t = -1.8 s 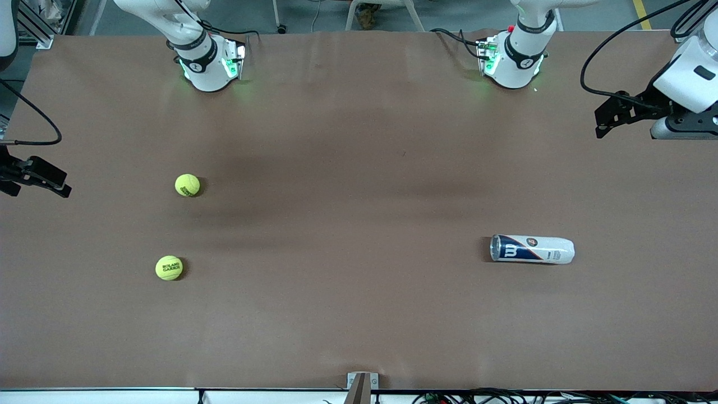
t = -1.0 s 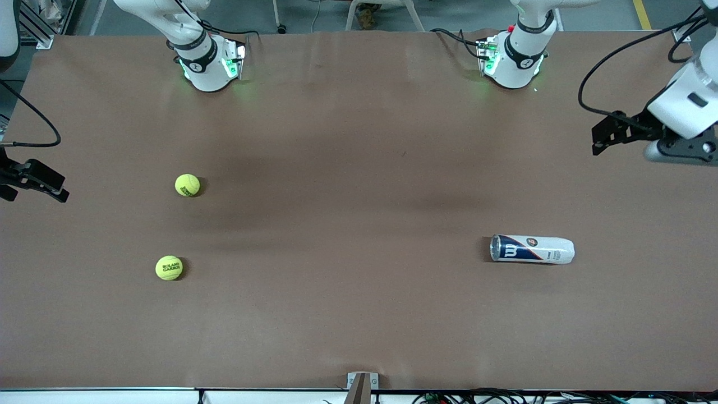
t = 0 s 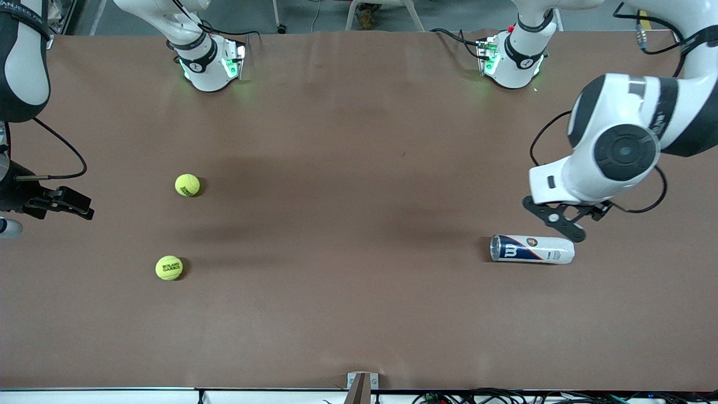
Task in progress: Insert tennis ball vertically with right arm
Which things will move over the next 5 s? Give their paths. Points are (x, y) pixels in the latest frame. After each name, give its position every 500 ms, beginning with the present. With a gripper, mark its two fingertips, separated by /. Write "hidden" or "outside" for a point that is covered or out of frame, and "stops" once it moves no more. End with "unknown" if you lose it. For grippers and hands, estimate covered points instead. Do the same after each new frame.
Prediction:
white and blue tennis ball can: (532, 249) (532, 249) (532, 249) (532, 249) (532, 250) (532, 250) (533, 251) (534, 252) (530, 253) (521, 253) (475, 253)
robot's left gripper: (544, 187)/(579, 210) (539, 206)/(558, 237) (542, 227)/(552, 260) (536, 232)/(540, 264) (530, 234)/(533, 266) (527, 238)/(530, 267) (529, 237)/(533, 265) (528, 237)/(532, 264) (530, 242)/(534, 263) (526, 244)/(529, 264) (476, 245)/(482, 267)
robot's right gripper: (46, 215)/(90, 215) (43, 217)/(87, 218) (41, 217)/(86, 218) (41, 217)/(86, 218) (46, 218)/(90, 219) (60, 209)/(102, 209) (66, 205)/(108, 205) (73, 200)/(114, 200) (76, 199)/(117, 198) (112, 187)/(148, 185) (144, 181)/(175, 179)

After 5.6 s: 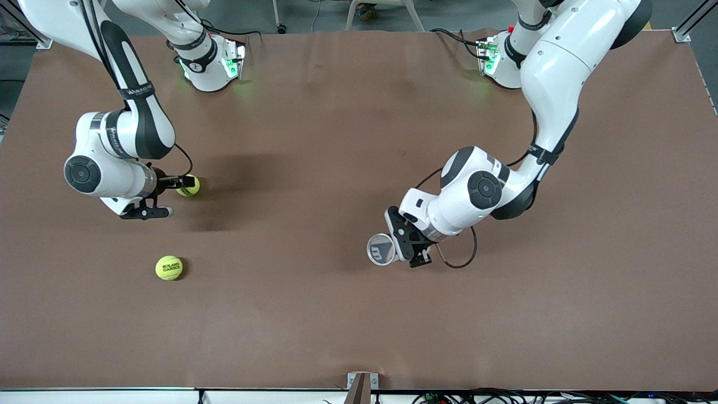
white and blue tennis ball can: (386, 251) (371, 243) (357, 234) (344, 226) (341, 223) stops
yellow tennis ball: (187, 185) (187, 185) (187, 185) (187, 185) (186, 183) (187, 200) (233, 216) (279, 231) (328, 215) (335, 212) (333, 211)
robot's left gripper: (392, 237)/(400, 259) (355, 234)/(363, 256) (334, 225)/(345, 245) (334, 223)/(347, 241) (331, 219)/(345, 237) stops
robot's right gripper: (161, 185)/(190, 183) (167, 188)/(195, 187) (168, 187)/(196, 186) (171, 185)/(198, 185) (177, 183)/(196, 182) (162, 208)/(182, 207) (228, 216)/(244, 213) (282, 237)/(296, 236) (328, 216)/(344, 215) stops

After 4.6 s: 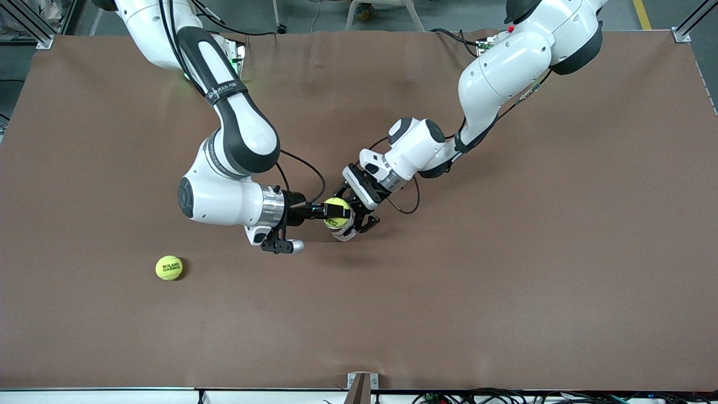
robot's right gripper: (332, 214)/(349, 214) (325, 213)/(343, 212) (324, 211)/(344, 209) (319, 210)/(348, 207) (322, 202)/(351, 197) (316, 204)/(346, 199) (307, 208)/(338, 203) (223, 242)/(260, 238) (153, 272)/(188, 273) (141, 281)/(175, 281) (142, 271)/(174, 270)

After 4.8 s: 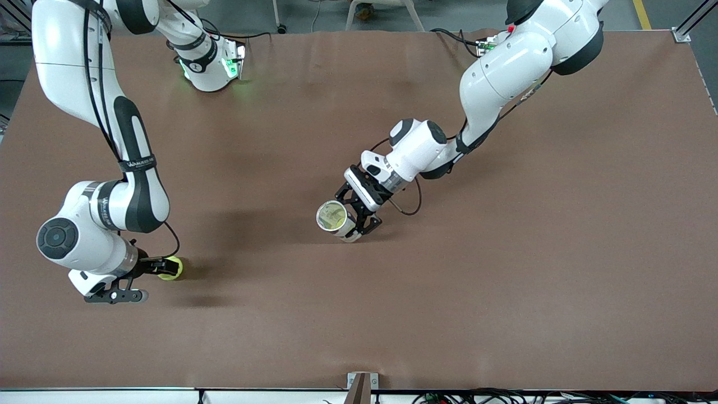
yellow tennis ball: (169, 267) (169, 267) (169, 267) (169, 267) (172, 270) (203, 260) (253, 232) (316, 218) (326, 217) stops
robot's right gripper: (139, 273)/(172, 272) (145, 271)/(177, 271) (149, 271)/(180, 270) (153, 269)/(181, 268) (158, 269)/(179, 269) (189, 275)/(210, 273) (248, 233)/(265, 229) (314, 219)/(332, 214) (313, 224)/(331, 221) (319, 215)/(337, 211) (312, 215)/(338, 209)

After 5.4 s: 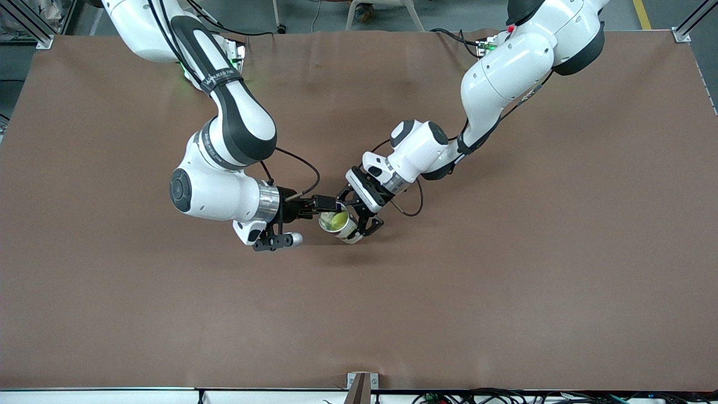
white and blue tennis ball can: (340, 222) (341, 222) (351, 223) (355, 221) stops
yellow tennis ball: (338, 220) (340, 221) (349, 223) (354, 219) stops
robot's left gripper: (333, 217)/(347, 238) (333, 217)/(348, 238) (340, 218)/(359, 242) (349, 217)/(367, 241) (369, 220)/(387, 243) (401, 222)/(419, 247) (454, 225)/(479, 250) (500, 210)/(538, 224) (585, 180)/(636, 183) (609, 127)/(662, 127) (593, 105)/(643, 107)
robot's right gripper: (312, 214)/(339, 208) (235, 217)/(263, 212) (110, 220)/(148, 221) outside/(41, 209) outside/(21, 190) outside/(29, 187) outside/(40, 181) outside/(46, 178) (3, 174)/(49, 177) outside/(46, 175) (6, 174)/(54, 175)

